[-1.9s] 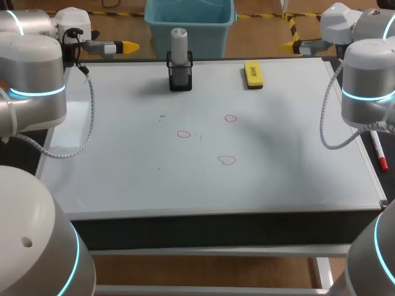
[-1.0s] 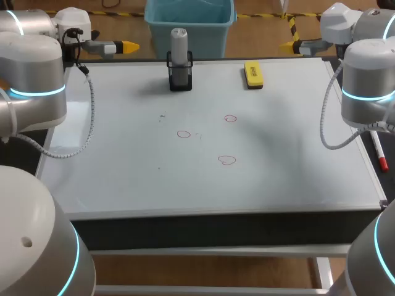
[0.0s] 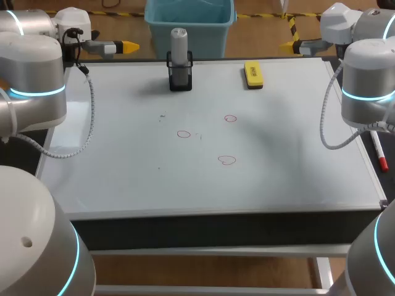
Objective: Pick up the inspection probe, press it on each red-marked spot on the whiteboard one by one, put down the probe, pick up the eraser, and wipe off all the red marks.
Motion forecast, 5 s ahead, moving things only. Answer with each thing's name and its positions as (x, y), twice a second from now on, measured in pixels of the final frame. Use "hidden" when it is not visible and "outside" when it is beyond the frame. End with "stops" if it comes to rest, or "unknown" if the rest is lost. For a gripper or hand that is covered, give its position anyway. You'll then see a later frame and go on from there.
robot's left gripper: (116, 39) (116, 39) (116, 39) (127, 40) (144, 40) (158, 41) (174, 43) (184, 43) (189, 42) (188, 44) (188, 46)

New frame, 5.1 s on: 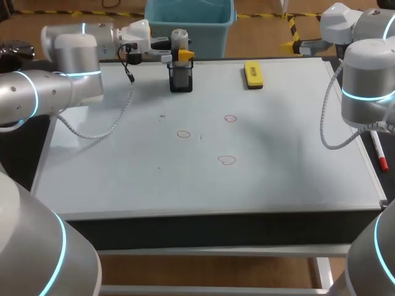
grey cylindrical inspection probe: (180, 59) (180, 48) (180, 37) (171, 26) (147, 34) (120, 48) (115, 58) (112, 62) stops
robot's left gripper: (188, 46) (187, 41) (188, 26) (182, 9) (153, 16) (126, 34) (122, 45) (118, 47) stops
robot's right gripper: (299, 33) (299, 33) (299, 33) (299, 33) (299, 33) (299, 33) (299, 33) (299, 33) (299, 36) (293, 38) (280, 43)

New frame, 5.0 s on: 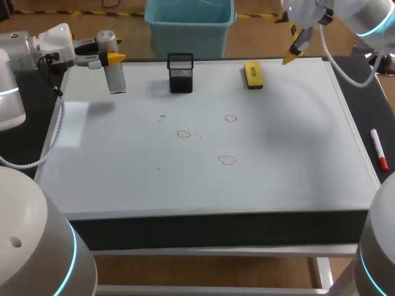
yellow whiteboard eraser: (254, 75) (254, 75) (254, 75) (254, 75) (254, 75) (254, 75) (254, 75) (252, 75) (260, 72) (267, 69) (281, 70)
robot's right gripper: (280, 43) (270, 47) (266, 44) (260, 50) (256, 60) (253, 68) (254, 72) (252, 69) (255, 64) (262, 61) (283, 65)

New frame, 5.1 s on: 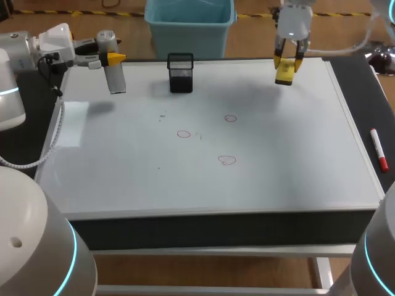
grey cylindrical inspection probe: (112, 62) (112, 62) (112, 62) (112, 62) (112, 62) (112, 62) (134, 76) (157, 89) (180, 103) (181, 105) (183, 106)
yellow whiteboard eraser: (285, 72) (305, 80) (317, 88) (319, 94) (319, 98) stops
robot's left gripper: (118, 47) (118, 47) (118, 47) (118, 47) (118, 47) (118, 47) (150, 62) (179, 79) (188, 91) (190, 93) (192, 95)
robot's right gripper: (288, 67) (309, 75) (322, 82) (324, 88) stops

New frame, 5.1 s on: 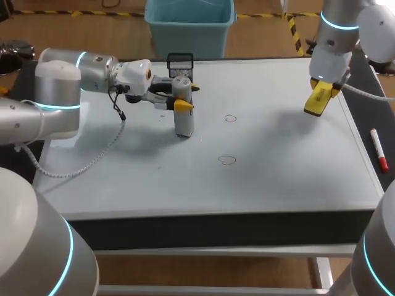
grey cylindrical inspection probe: (183, 107) (183, 106) (180, 101) (156, 81) (134, 73) (122, 73) stops
yellow whiteboard eraser: (319, 98) (319, 98) (319, 98) (319, 98) (319, 98) (319, 98) (309, 98) (272, 105) (227, 116) (193, 124) (175, 131)
robot's left gripper: (192, 95) (192, 96) (189, 89) (163, 67) (140, 58) (127, 59) stops
robot's right gripper: (325, 91) (325, 91) (325, 91) (325, 91) (325, 91) (325, 91) (321, 89) (276, 94) (226, 108) (192, 117) (168, 122)

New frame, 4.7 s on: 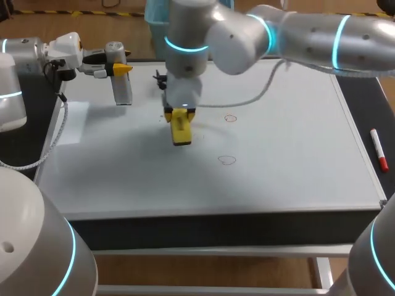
yellow whiteboard eraser: (181, 127) (170, 134) (174, 136) (180, 138) (189, 136) (199, 134) (194, 129) (179, 132) (175, 134) (182, 133) (196, 132)
robot's right gripper: (180, 119) (169, 125) (173, 128) (179, 130) (194, 129) (202, 128) (195, 118) (176, 124) (174, 127) (182, 126) (199, 126)

